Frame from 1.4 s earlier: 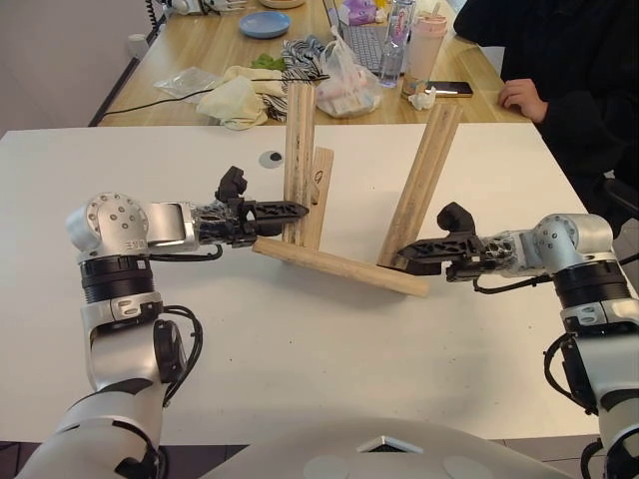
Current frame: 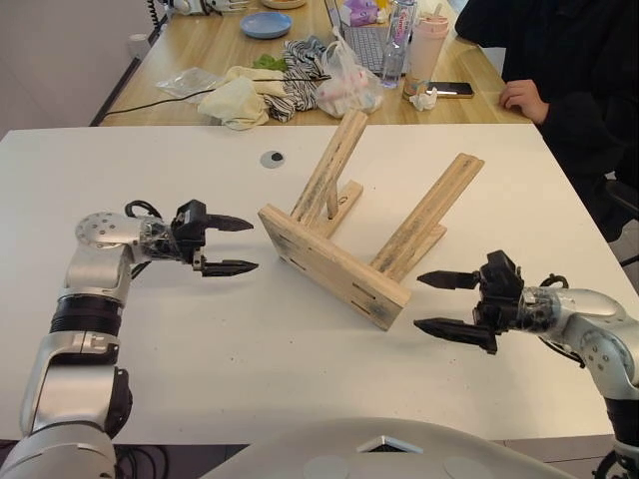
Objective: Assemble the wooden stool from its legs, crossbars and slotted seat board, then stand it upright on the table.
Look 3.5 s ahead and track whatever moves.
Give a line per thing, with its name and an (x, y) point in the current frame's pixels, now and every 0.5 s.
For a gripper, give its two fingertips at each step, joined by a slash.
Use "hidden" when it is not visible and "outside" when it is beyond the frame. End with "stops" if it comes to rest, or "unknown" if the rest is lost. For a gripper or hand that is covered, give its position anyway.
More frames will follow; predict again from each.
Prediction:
wooden stool: (363, 233) (365, 227) (370, 224) (375, 220) (378, 201) (366, 157) (363, 144) (360, 131)
left gripper: (254, 227)/(259, 265) (281, 218)/(290, 259) (304, 243)/(313, 267) (304, 247)/(309, 250) (293, 215)/(294, 208) (281, 172)/(285, 167) (289, 130)/(292, 121) (297, 88)/(299, 76)
right gripper: (416, 278)/(413, 322) (396, 278)/(381, 313) (414, 269)/(403, 291) (423, 265)/(419, 276) (441, 236)/(435, 238) (443, 164)/(442, 142) (426, 148)/(433, 116) (409, 133)/(424, 89)

